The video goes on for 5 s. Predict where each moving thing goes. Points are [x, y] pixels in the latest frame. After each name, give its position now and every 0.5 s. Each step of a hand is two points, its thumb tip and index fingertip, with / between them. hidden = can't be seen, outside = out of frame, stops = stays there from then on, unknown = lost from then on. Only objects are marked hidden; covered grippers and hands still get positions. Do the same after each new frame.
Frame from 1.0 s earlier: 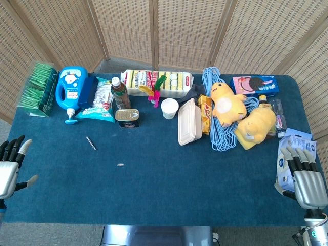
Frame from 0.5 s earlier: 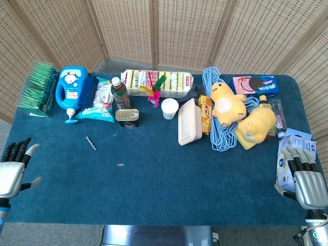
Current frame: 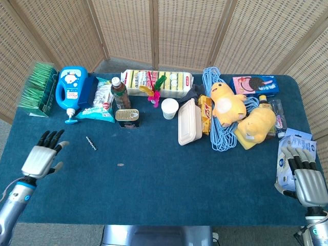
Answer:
left robot hand: [62, 162]/[69, 143] [83, 151]/[91, 131] [91, 150]/[100, 126] [91, 151]/[101, 128] [91, 151]/[101, 128] [95, 148]/[103, 126] [96, 148]/[105, 125] [101, 145]/[109, 123] [95, 145]/[101, 125] [85, 147]/[89, 132] [83, 148]/[85, 136]
right robot hand: [275, 183]/[282, 148] [273, 184]/[278, 148] [271, 183]/[276, 147] [270, 184]/[276, 147] [269, 184]/[275, 148] [269, 185]/[274, 149] [269, 185]/[274, 149] [269, 186]/[274, 149] [268, 187]/[273, 150] [267, 188]/[271, 151] [266, 188]/[271, 151]

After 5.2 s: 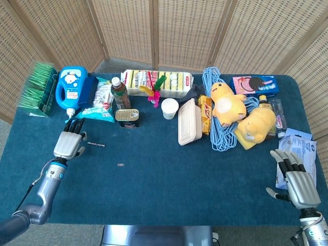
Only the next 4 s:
left robot hand: [84, 147]/[86, 137] [86, 145]/[87, 138] [87, 145]/[88, 139] [88, 144]/[89, 140] [90, 144]/[91, 141] [91, 144]/[92, 141] [90, 143]/[90, 140] [90, 143]/[91, 140] [97, 146]/[99, 141]

